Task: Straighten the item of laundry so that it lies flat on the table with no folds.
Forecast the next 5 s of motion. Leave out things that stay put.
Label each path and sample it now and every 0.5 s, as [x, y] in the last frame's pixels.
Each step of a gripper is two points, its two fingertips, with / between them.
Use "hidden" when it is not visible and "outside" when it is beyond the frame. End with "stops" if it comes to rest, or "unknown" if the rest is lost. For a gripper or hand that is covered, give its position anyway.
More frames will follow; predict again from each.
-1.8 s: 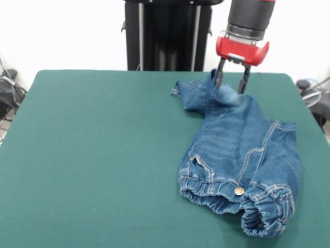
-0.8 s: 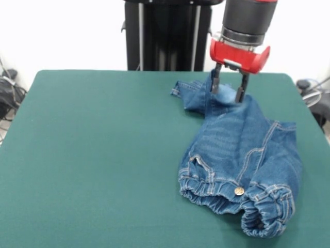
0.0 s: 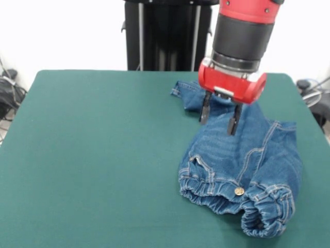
gripper: [229, 131]/[209, 124] [230, 149]/[209, 141] [245, 155]/[224, 147] [242, 152]/[235, 149] [237, 150]/[237, 150] [236, 152]/[236, 152] [232, 166]/[232, 166] [237, 178]/[237, 178] [239, 179]/[239, 179] [239, 175]/[239, 175] [261, 140]/[261, 140]

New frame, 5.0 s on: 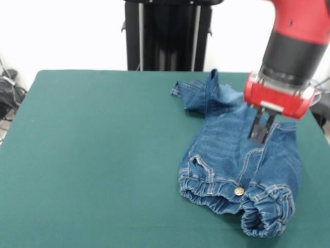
gripper: [259, 143]/[259, 143] [262, 128]/[262, 128] [248, 135]/[248, 135] [243, 142]/[243, 142] [257, 149]/[257, 149] [259, 158]/[259, 158] [242, 170]/[242, 170] [256, 165]/[256, 165] [288, 161]/[288, 161] [286, 162]/[286, 162] [277, 168]/[277, 168]

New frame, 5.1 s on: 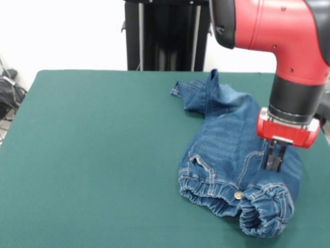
blue denim jeans: [241, 157] [240, 158] [236, 159] [229, 161] [222, 162] [205, 161] [195, 159] [185, 157] [167, 152] [142, 143] [131, 138]
gripper: [275, 171]/[275, 171] [270, 181]/[270, 181] [249, 188]/[249, 188] [239, 187]/[239, 187] [225, 180]/[225, 180] [196, 170]/[196, 170] [181, 167]/[181, 167] [171, 166]/[171, 166] [141, 157]/[141, 157] [96, 147]/[96, 147] [80, 146]/[80, 146]

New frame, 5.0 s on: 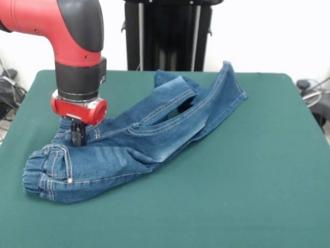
blue denim jeans: [131, 138] [131, 138] [131, 138] [128, 137] [126, 135] stops
gripper: [80, 146]/[80, 146] [82, 147]/[82, 147] [81, 147]/[81, 147] [72, 142]/[72, 142] [45, 128]/[45, 128] [31, 122]/[31, 122] [37, 118]/[37, 118] [75, 113]/[75, 113] [96, 110]/[96, 110] [105, 107]/[105, 107] [118, 113]/[118, 113]

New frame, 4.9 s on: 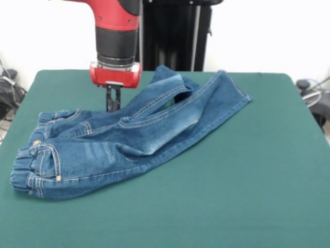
gripper: [115, 112]/[115, 112] [132, 107]/[132, 107] [145, 93]/[145, 93] [153, 89]/[153, 89] [160, 89]/[160, 89] [167, 87]/[167, 87] [171, 88]/[171, 88] [169, 79]/[169, 79] [167, 70]/[167, 70] [179, 70]/[179, 70] [194, 68]/[194, 68]

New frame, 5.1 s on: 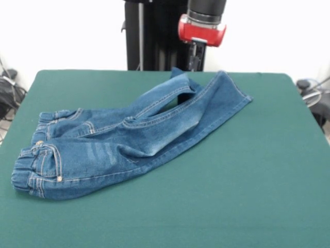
gripper: [195, 68]/[195, 68] [195, 69]/[195, 69] [204, 72]/[204, 72] [209, 73]/[209, 73] [204, 74]/[204, 74] [203, 75]/[203, 75] [212, 77]/[197, 73] [214, 77]/[199, 74] [213, 81]/[198, 77] [212, 86]/[197, 82] [214, 86]/[199, 83]

